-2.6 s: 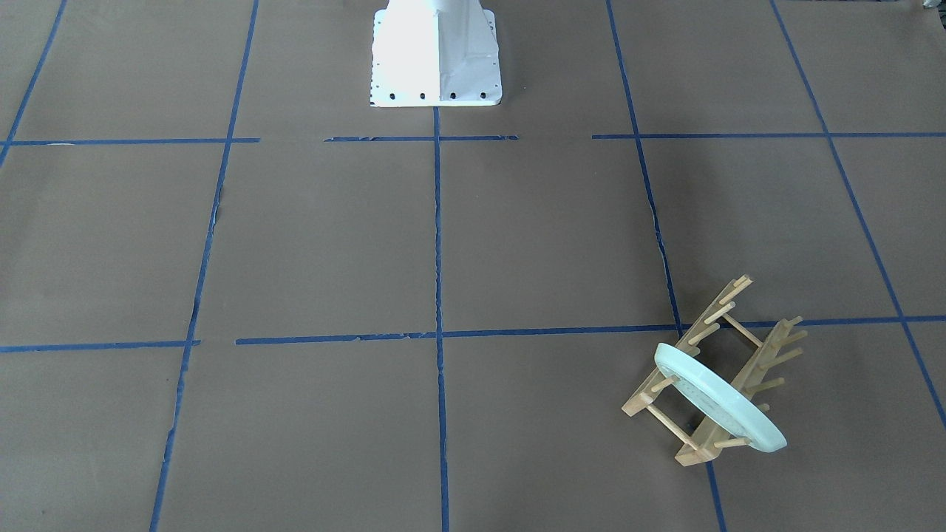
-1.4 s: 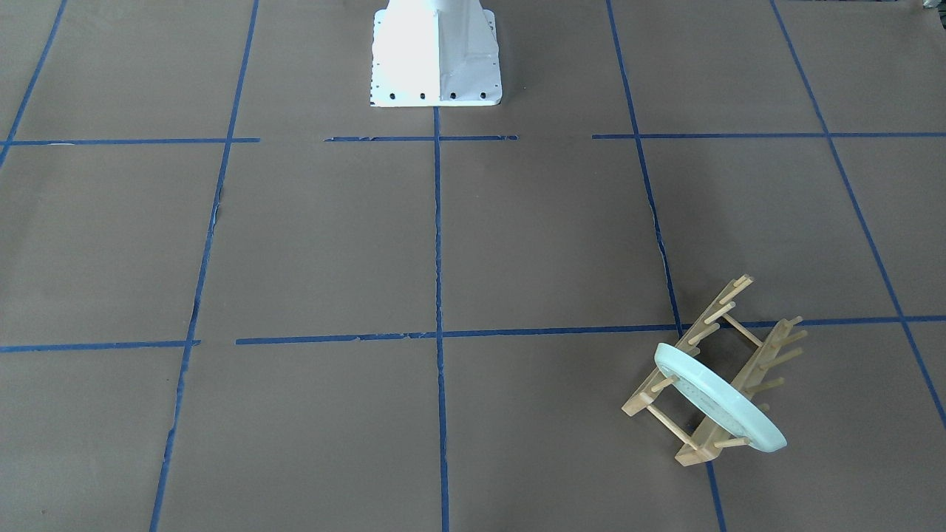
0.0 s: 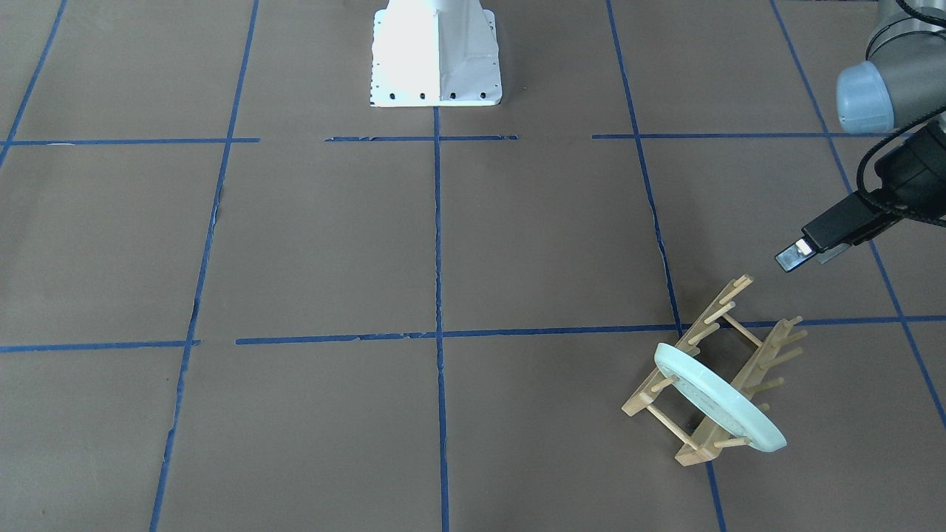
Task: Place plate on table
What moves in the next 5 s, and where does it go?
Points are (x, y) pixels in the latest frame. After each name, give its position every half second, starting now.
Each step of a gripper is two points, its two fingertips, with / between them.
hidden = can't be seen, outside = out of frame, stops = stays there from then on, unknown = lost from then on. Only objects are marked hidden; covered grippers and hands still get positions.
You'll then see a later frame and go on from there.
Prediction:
light green plate: (720, 398) (720, 398) (720, 398) (720, 398) (720, 398) (720, 398) (721, 398) (723, 395) (726, 388) (743, 379) (755, 366)
robot's left gripper: (815, 256)/(784, 263) (775, 306)/(763, 322) (755, 346)/(749, 368) (746, 369)/(739, 392) (732, 377)/(727, 390) (728, 381)/(725, 390) (726, 384)/(724, 387) (730, 384)/(730, 385) (738, 378)/(738, 378) (760, 369)/(760, 370) (785, 349)/(785, 350)

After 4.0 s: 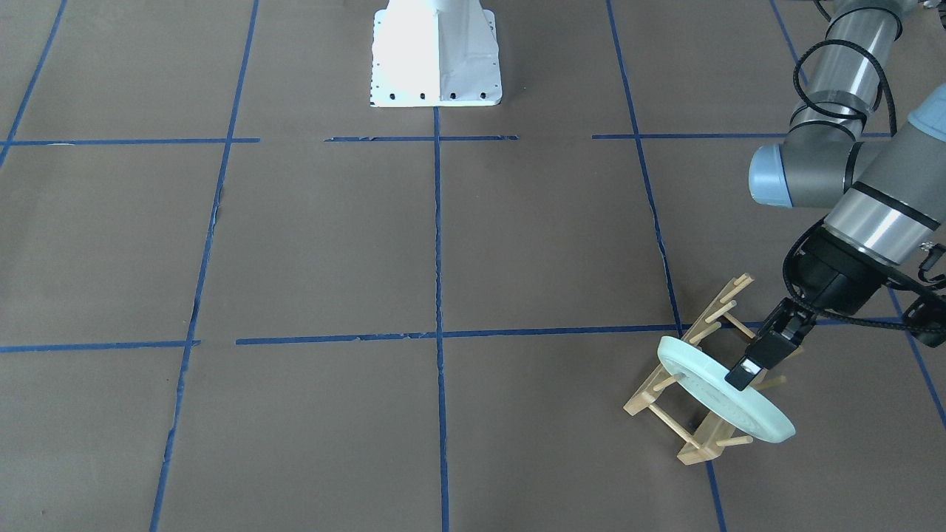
light green plate: (726, 389) (742, 379) (756, 368) (744, 328) (732, 288) (686, 265) (619, 252) (575, 247) (564, 251) (554, 259) (545, 276)
robot's left gripper: (738, 378)/(737, 379) (759, 369)/(759, 370) (783, 350)/(783, 351) (817, 324)/(817, 324) (776, 274)/(776, 274) (648, 231)/(648, 231) (545, 230)/(544, 230) (490, 227)/(488, 227) (491, 231)/(489, 231) (505, 235)/(503, 235) (522, 231)/(497, 227)

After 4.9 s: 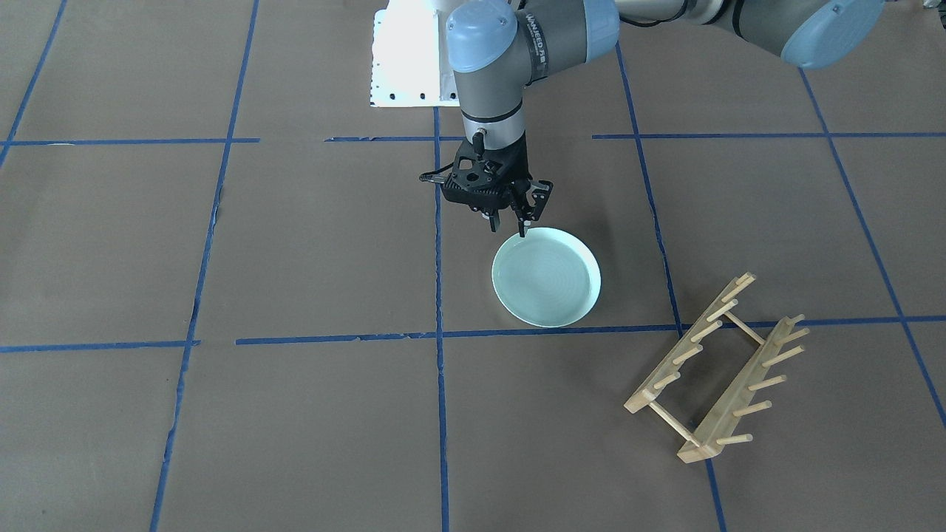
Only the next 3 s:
robot's left gripper: (520, 232)/(499, 228) (535, 215)/(481, 203) (591, 215)/(526, 199) (800, 232)/(732, 219) outside/(936, 209) outside outside

